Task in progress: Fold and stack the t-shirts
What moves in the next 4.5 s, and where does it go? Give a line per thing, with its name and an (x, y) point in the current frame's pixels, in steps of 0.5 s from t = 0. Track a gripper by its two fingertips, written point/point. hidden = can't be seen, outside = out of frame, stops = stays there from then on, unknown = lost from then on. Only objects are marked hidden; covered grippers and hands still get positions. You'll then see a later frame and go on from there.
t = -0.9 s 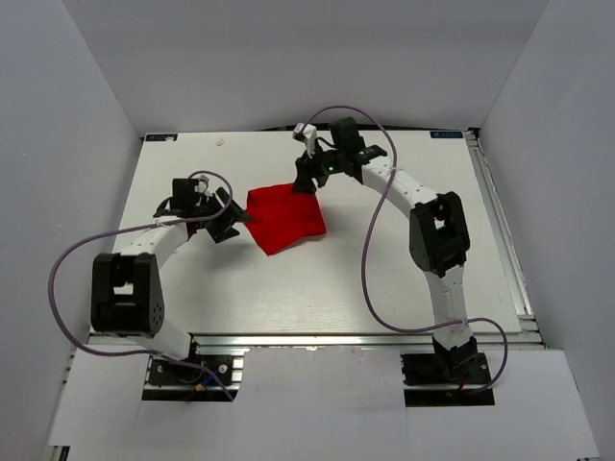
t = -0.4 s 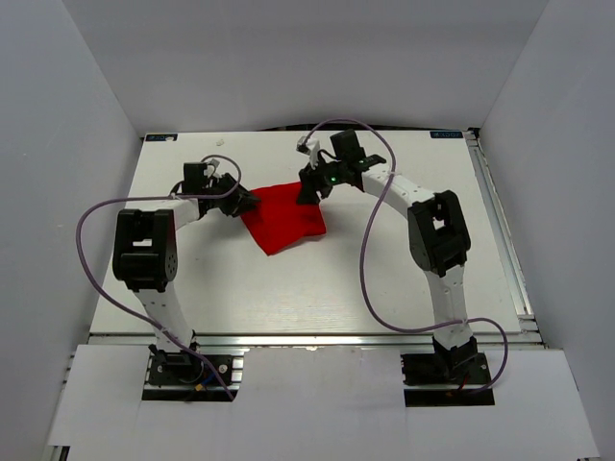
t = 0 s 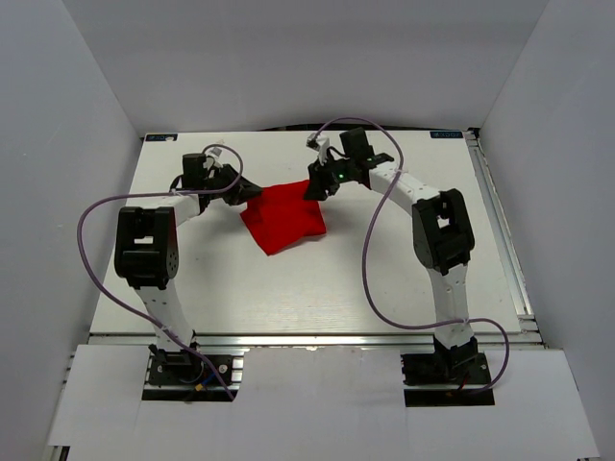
robot's left gripper: (261, 192)/(262, 190) (269, 176)/(271, 172) (284, 195)/(285, 191) (279, 199)/(280, 195) (267, 181)/(274, 165) (253, 175)/(264, 164) (238, 194)/(255, 191) (234, 211)/(252, 209) stops
robot's right gripper: (303, 198)/(309, 191) (301, 195)/(303, 193) (300, 219)/(301, 218) (303, 226)/(304, 226) (312, 210)/(313, 209) (331, 212)/(341, 192) (351, 211)/(367, 185) (360, 218)/(381, 197) (363, 214)/(385, 197) (363, 212)/(386, 196)

